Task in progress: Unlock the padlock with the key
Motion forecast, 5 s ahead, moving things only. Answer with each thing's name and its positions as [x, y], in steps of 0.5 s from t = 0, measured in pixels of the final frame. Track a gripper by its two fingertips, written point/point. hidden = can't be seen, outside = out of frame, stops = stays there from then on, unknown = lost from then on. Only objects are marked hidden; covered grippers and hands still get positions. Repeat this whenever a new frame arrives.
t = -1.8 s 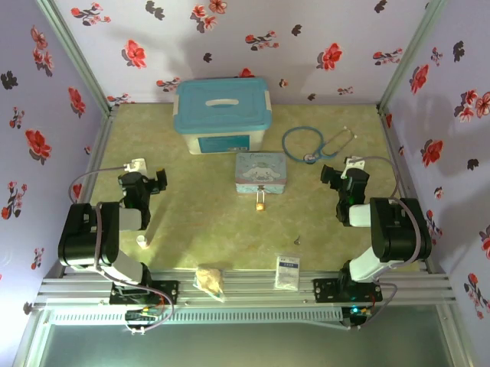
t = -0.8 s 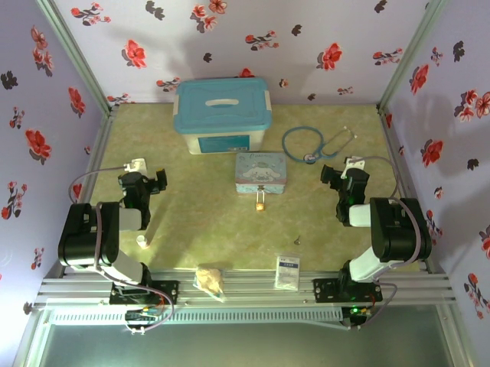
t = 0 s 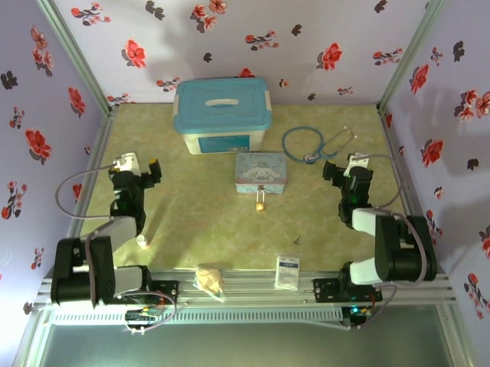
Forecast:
small metal key: [297, 241] [297, 241] hidden hidden hidden hidden hidden [266, 217] [263, 211] [255, 202] [242, 183]
robot's left gripper: [122, 165]/[150, 160] [150, 165]/[170, 156] [206, 190]/[228, 186] [222, 200]/[244, 198] [227, 201]/[249, 198] [228, 200]/[250, 197] [238, 201]/[256, 206] [252, 205]/[261, 206] [260, 208]/[265, 208] [261, 202]/[261, 202] [242, 173]/[242, 173]
robot's right gripper: [332, 162]/[358, 167] [324, 162]/[345, 173] [293, 220]/[312, 223] [295, 236]/[307, 239] [295, 241]/[303, 243] [298, 241]/[299, 241] [279, 231]/[280, 230] [269, 220]/[270, 220] [265, 216]/[265, 215] [259, 211]/[267, 209] [242, 181]/[251, 180]

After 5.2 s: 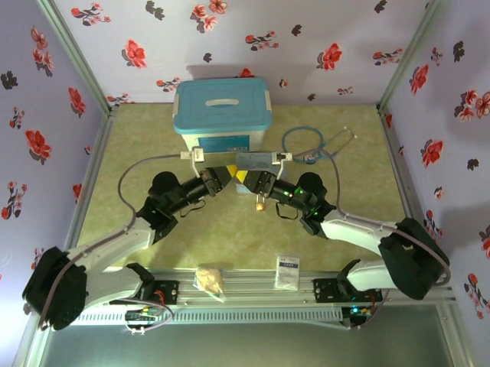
small metal key: [236, 173] [233, 171] [233, 170] [233, 170] [233, 170] [240, 173] [276, 190] [285, 200] [286, 202] [287, 205] [286, 206]
robot's left gripper: [236, 167]/[236, 167] [233, 164]/[233, 164] [232, 163]/[232, 163] [232, 162]/[232, 162] [232, 163]/[232, 163] [214, 168]/[228, 165] [222, 192]/[244, 189] [251, 195]/[266, 195] [256, 202]/[267, 203] [258, 202]/[266, 203] [260, 203]/[265, 204]
robot's right gripper: [239, 173]/[243, 174] [235, 171]/[234, 171] [235, 171]/[234, 171] [235, 171]/[234, 171] [235, 172]/[235, 172] [245, 175]/[245, 175] [278, 190]/[279, 190] [288, 202]/[289, 202] [289, 204]/[289, 204] [290, 207]/[290, 207] [289, 208]/[290, 208]

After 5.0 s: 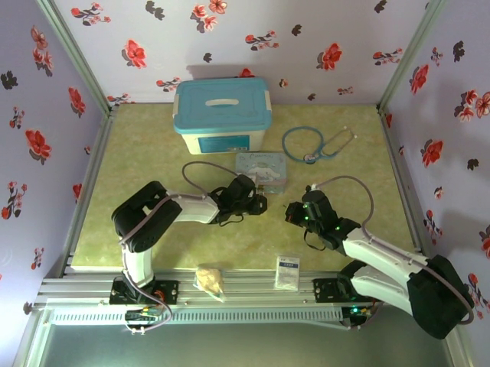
small metal key: [286, 206] [279, 211] [272, 215] [267, 214] [265, 211] stops
robot's left gripper: [260, 204]/[265, 204] [264, 203]/[266, 203] [261, 203]/[263, 202] [254, 205]/[256, 204] [256, 203]/[257, 202] stops
robot's right gripper: [289, 208]/[290, 208] [285, 212]/[286, 212] [274, 216]/[275, 216] [270, 216]/[270, 216] [267, 212]/[267, 212] stops

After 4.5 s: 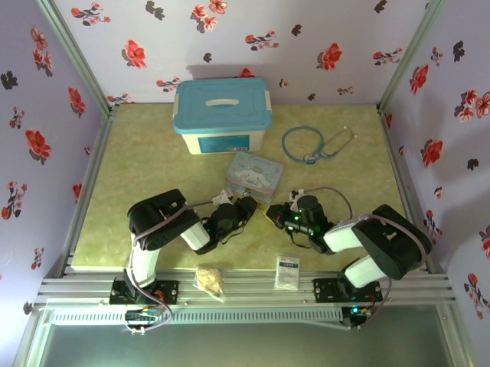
small metal key: [262, 209] [262, 209] [262, 209] [263, 209] [262, 208] [264, 205] [267, 204] stops
robot's left gripper: [255, 201]/[256, 199] [256, 201]/[256, 199] [256, 201]/[257, 199] [256, 201]/[257, 199] [256, 201]/[257, 199] [257, 199]/[258, 198] [262, 199]/[262, 197] [264, 199]/[265, 197] stops
robot's right gripper: [265, 211]/[265, 212] [265, 211]/[265, 212] [265, 212]/[266, 212] [265, 210]/[265, 210] [265, 208]/[265, 209] [266, 206]/[266, 206] [270, 205]/[270, 206] stops

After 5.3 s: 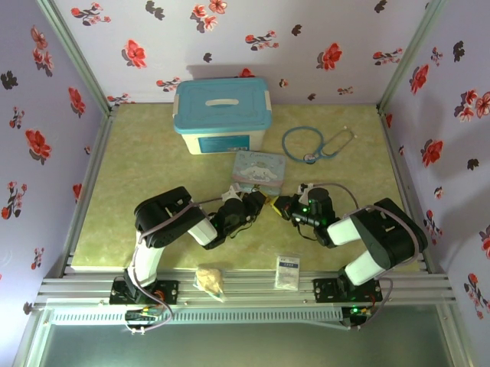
robot's right gripper: [272, 201]/[273, 202] [271, 200]/[271, 202] [278, 202]/[279, 204] [279, 207]/[280, 209] [274, 206]/[274, 206] [272, 203]/[273, 205] [279, 212]/[286, 214] [269, 207]/[279, 205] [269, 213]/[274, 209] [268, 207]/[272, 204] [266, 208]/[268, 207]

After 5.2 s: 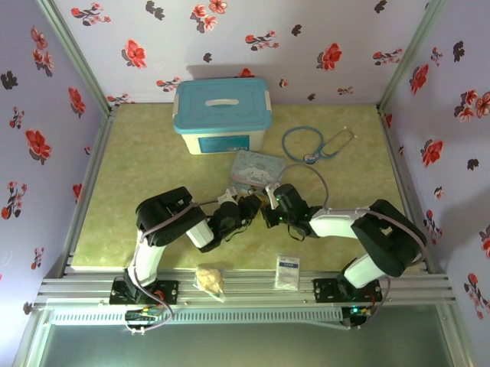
small metal key: [263, 206] [260, 208] [258, 209] [256, 211] [249, 215] [242, 216] hidden hidden [239, 218] [239, 218] hidden
brass padlock: [256, 199] [253, 200] [250, 202] [248, 202] [244, 203] [241, 204] hidden hidden [240, 205] [240, 205] hidden
light blue cartoon tin box: [257, 174] [255, 175] [253, 177] [251, 176] [247, 175] stops
robot's left gripper: [262, 201]/[263, 199] [257, 203]/[258, 201] [254, 203]/[254, 202] [252, 204]/[253, 202] [249, 206]/[251, 205] [240, 207]/[243, 207] [233, 211]/[239, 211] [236, 212]/[242, 215] [233, 209]/[244, 213] [206, 201]/[223, 198] [202, 186]/[219, 181]
robot's right gripper: [264, 209]/[265, 209] [258, 212]/[260, 211] [263, 205]/[269, 205] [264, 201]/[272, 202] [272, 196]/[283, 198] [273, 196]/[283, 198] [273, 197]/[283, 199] [273, 198]/[284, 200] [269, 201]/[280, 202] [243, 206]/[256, 205] [239, 209]/[251, 208]

